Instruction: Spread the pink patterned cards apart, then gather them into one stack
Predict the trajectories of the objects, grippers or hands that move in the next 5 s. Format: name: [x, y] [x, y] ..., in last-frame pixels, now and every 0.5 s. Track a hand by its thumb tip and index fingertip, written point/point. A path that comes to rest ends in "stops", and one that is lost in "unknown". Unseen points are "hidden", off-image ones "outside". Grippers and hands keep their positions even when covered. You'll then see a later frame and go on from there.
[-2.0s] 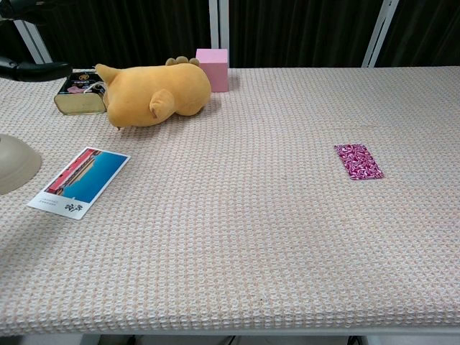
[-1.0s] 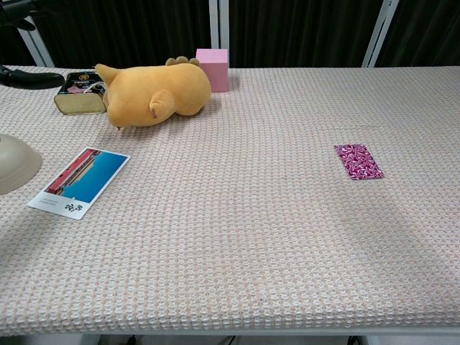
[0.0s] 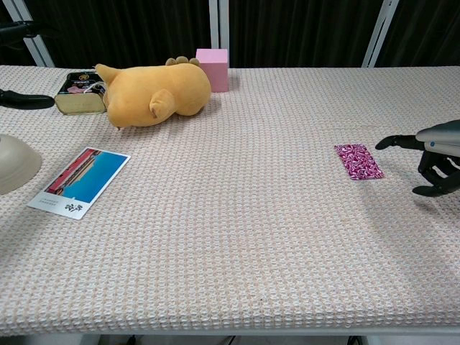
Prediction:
pink patterned card: [359, 161] [361, 161] [366, 161] [395, 161] [429, 167] stops
pink patterned card: [359, 162] [359, 162] [361, 162] [367, 162] [364, 161] [364, 161] [363, 161] [364, 166] [372, 182] [385, 199] [395, 212]
left robot hand: [53, 101]/[60, 34] [48, 104]/[55, 39] [45, 105]/[52, 41] [52, 109]/[60, 46] [56, 109]/[65, 47] [49, 103]/[56, 40] [44, 102]/[51, 40] [44, 103]/[51, 42] [45, 105]/[53, 42] stops
right robot hand: [413, 190]/[377, 147] [393, 192]/[362, 154] [392, 200]/[361, 162] [420, 201]/[390, 162] [456, 208]/[423, 167] [423, 190]/[392, 153] [396, 186]/[367, 153] [388, 197]/[357, 161] [399, 217]/[363, 177] [419, 239]/[377, 194] [434, 252]/[388, 203]

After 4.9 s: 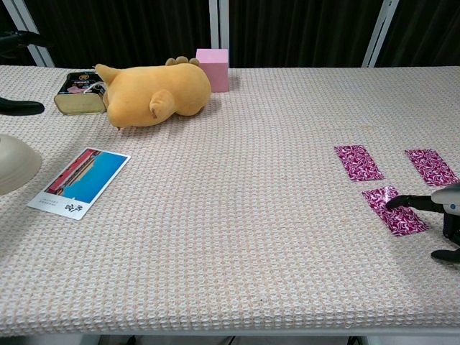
pink patterned card: [359, 162] [359, 162] [359, 162] [359, 162] [359, 162] [359, 162] [359, 162] [359, 162] [359, 161] [367, 155] [382, 153]
left robot hand: [43, 109]/[52, 44] [41, 102]/[48, 38] [39, 101]/[46, 37] [39, 103]/[46, 40] [38, 104]/[46, 42] [37, 104]/[45, 42] [36, 105]/[45, 43] [36, 106]/[45, 45] [35, 106]/[45, 45] [37, 106]/[46, 45] [39, 106]/[48, 44]
right robot hand: [432, 254]/[387, 206] [436, 226]/[394, 174] [415, 137]/[397, 71] [379, 156]/[356, 93] [374, 178]/[349, 119] [369, 181]/[348, 128] [367, 183]/[350, 139] [367, 183]/[351, 142] [367, 184]/[353, 141] [376, 178]/[360, 135] [393, 179]/[373, 132]

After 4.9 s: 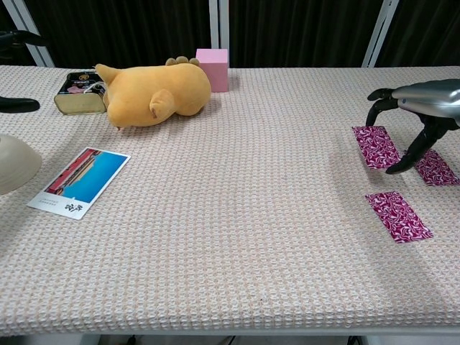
pink patterned card: [433, 167] [433, 167] [433, 167] [433, 167] [433, 167] [433, 167] [433, 167] [433, 167] [432, 167] [445, 168] [437, 170]
pink patterned card: [377, 147] [403, 181] [410, 206] [397, 214] stops
right robot hand: [387, 172]/[369, 126] [417, 209]/[388, 157] [426, 237]/[393, 183] [418, 240]/[377, 175] [443, 200]/[410, 138] [457, 179]/[429, 121] [450, 186]/[424, 132] [443, 189]/[418, 139] [441, 188]/[420, 149] [446, 190]/[429, 150] [441, 193]/[418, 150]

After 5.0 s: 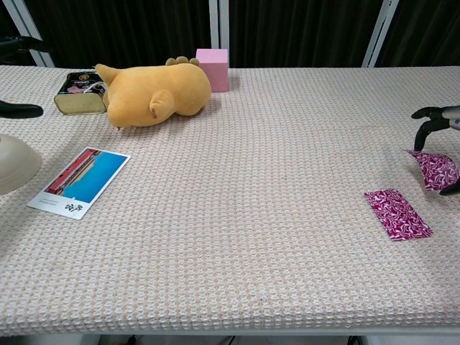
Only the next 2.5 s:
pink patterned card: [437, 170] [416, 192] [399, 209] stops
left robot hand: [42, 111]/[52, 50] [35, 110]/[45, 48] [29, 109]/[41, 47] [27, 107]/[38, 43] [22, 103]/[33, 37] outside
right robot hand: [441, 193]/[418, 150] [425, 217]/[398, 169] [414, 235]/[381, 182] [428, 219]/[387, 150] [444, 196]/[400, 116] outside

